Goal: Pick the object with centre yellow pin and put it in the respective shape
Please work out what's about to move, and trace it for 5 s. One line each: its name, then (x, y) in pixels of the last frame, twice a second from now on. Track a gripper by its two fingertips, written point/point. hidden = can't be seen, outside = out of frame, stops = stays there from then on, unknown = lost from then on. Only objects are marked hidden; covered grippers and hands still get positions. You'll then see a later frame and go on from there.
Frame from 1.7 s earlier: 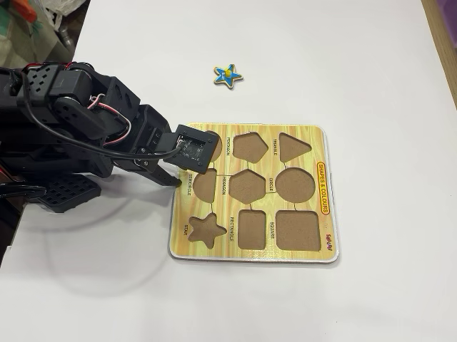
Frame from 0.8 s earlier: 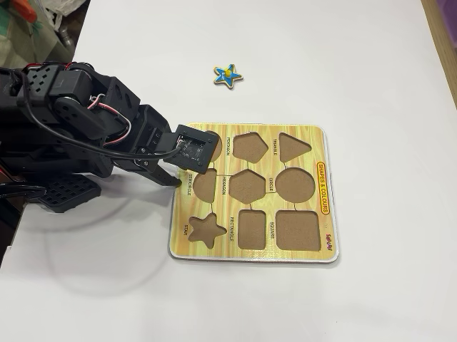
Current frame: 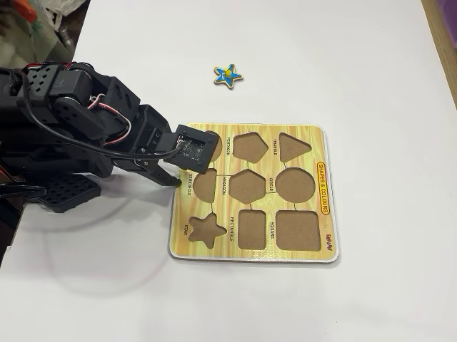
gripper: (181, 175)/(176, 187) (181, 175)/(176, 187) (181, 175)/(176, 187) (181, 175)/(176, 187) (181, 175)/(176, 187) (181, 175)/(176, 187) (175, 172)/(169, 183) (204, 149)/(199, 160) (214, 96)/(211, 107) (206, 63)/(205, 73) (216, 63)/(215, 72)

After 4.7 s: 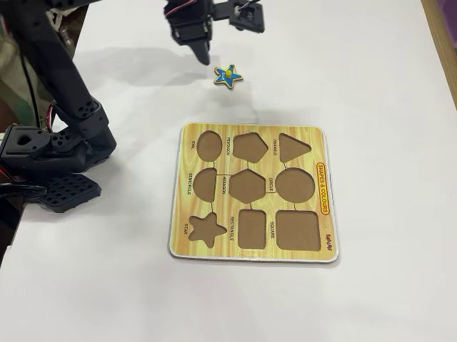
blue star piece with yellow pin: (228, 76) (228, 76) (228, 76) (228, 76) (227, 76) (230, 78) (237, 84) (244, 89) (249, 110) (245, 158) (228, 204)
gripper: (209, 57)/(209, 67) (220, 68)/(219, 78) (233, 64)/(232, 74) (232, 70)/(230, 80) (231, 72)/(229, 82) (228, 78)/(227, 87) (228, 78)/(228, 81) (234, 82)/(234, 85) (249, 110)/(249, 114) (243, 160)/(242, 164) (230, 210)/(229, 214)

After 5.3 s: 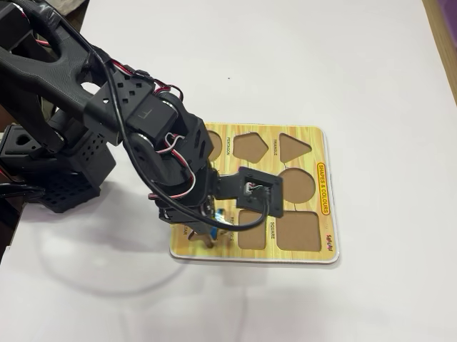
gripper: (213, 223)/(212, 227) (197, 219)/(197, 224) (210, 225)/(210, 229) (211, 225)/(211, 230) (211, 226)/(211, 230) (204, 231)/(204, 235) (203, 230)/(203, 235) (201, 230)/(201, 234) (202, 227)/(203, 231) (199, 225)/(196, 254) (206, 194)/(192, 222)

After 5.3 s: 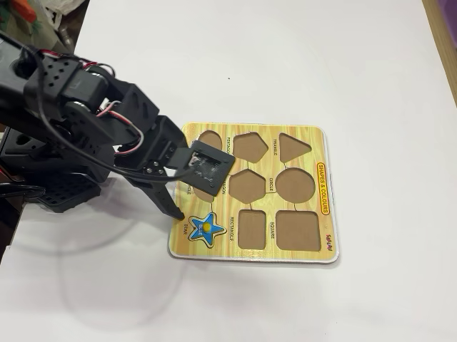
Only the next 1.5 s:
gripper: (204, 189)/(188, 217) (208, 174)/(197, 203) (179, 179)/(167, 205) (179, 179)/(167, 205)

